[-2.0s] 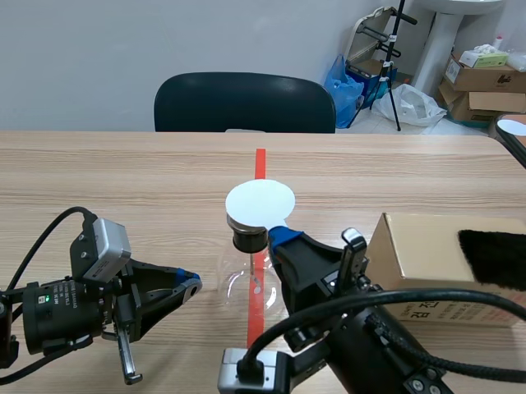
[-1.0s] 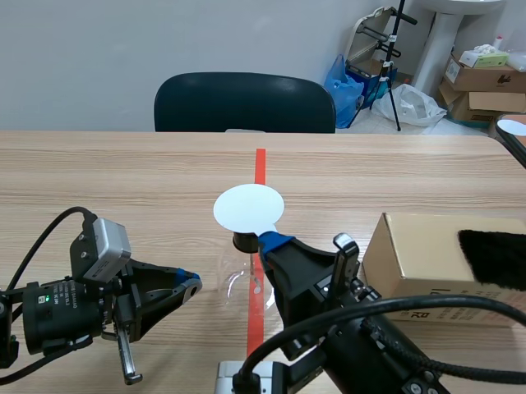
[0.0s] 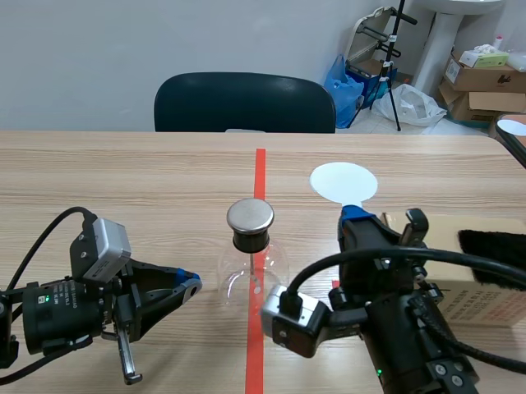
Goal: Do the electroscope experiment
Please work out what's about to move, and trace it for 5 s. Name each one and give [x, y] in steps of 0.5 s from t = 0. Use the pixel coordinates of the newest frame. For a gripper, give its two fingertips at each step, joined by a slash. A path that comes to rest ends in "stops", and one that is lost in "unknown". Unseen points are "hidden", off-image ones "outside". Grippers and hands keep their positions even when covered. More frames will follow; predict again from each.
white paddle with red-taped handle: [345, 193] [393, 191] [394, 191] [394, 191] [394, 191] [394, 191] [394, 191] [394, 191] [394, 191] [394, 191] [395, 186]
robot's right gripper: [348, 221]/[348, 220] [388, 218]/[389, 217] [390, 218]/[390, 217] [390, 218]/[390, 217] [390, 218]/[390, 217] [390, 218]/[390, 217] [390, 218]/[390, 217] [390, 218]/[390, 217] [390, 218]/[390, 217] [390, 218]/[390, 217] [390, 213]/[390, 212]

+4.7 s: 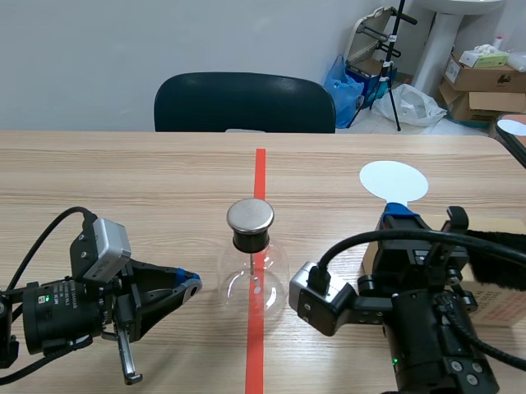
white paddle with red-taped handle: [394, 191] [402, 187] [435, 200] [458, 220] [449, 245] [438, 259] [437, 266] stops
robot's left gripper: [199, 282]/[199, 282] [199, 282]/[199, 282] [198, 283]/[198, 283] [149, 315]/[149, 315] [160, 342]/[160, 342] [141, 261]/[173, 392] [136, 255]/[172, 371] stops
robot's right gripper: [390, 218]/[390, 217] [391, 211]/[391, 210] [437, 237]/[437, 236] [476, 256]/[477, 255] [452, 273]/[453, 272] [443, 286]/[443, 286] [441, 293]/[442, 293] [435, 304]/[451, 282] [428, 319]/[471, 262] stops

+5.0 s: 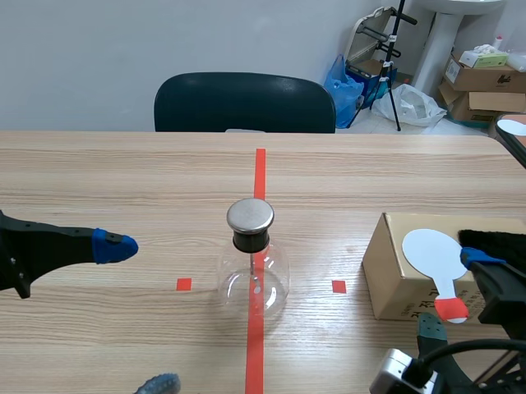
robot's left gripper: [136, 255]/[172, 371] [136, 255]/[172, 371] [136, 255]/[172, 371] [136, 255]/[172, 371] [136, 255]/[172, 371] [136, 255]/[172, 371] [136, 255]/[172, 371] [136, 254]/[173, 371] [134, 233]/[193, 306] [106, 156]/[186, 208] [108, 156]/[185, 213]
robot's right gripper: [426, 319]/[467, 263] [426, 319]/[468, 263] [426, 319]/[468, 263] [426, 319]/[468, 263] [426, 319]/[468, 263] [426, 319]/[468, 263] [426, 319]/[468, 263] [441, 339]/[487, 280] [523, 392]/outside [508, 316]/outside [414, 239]/[509, 164]

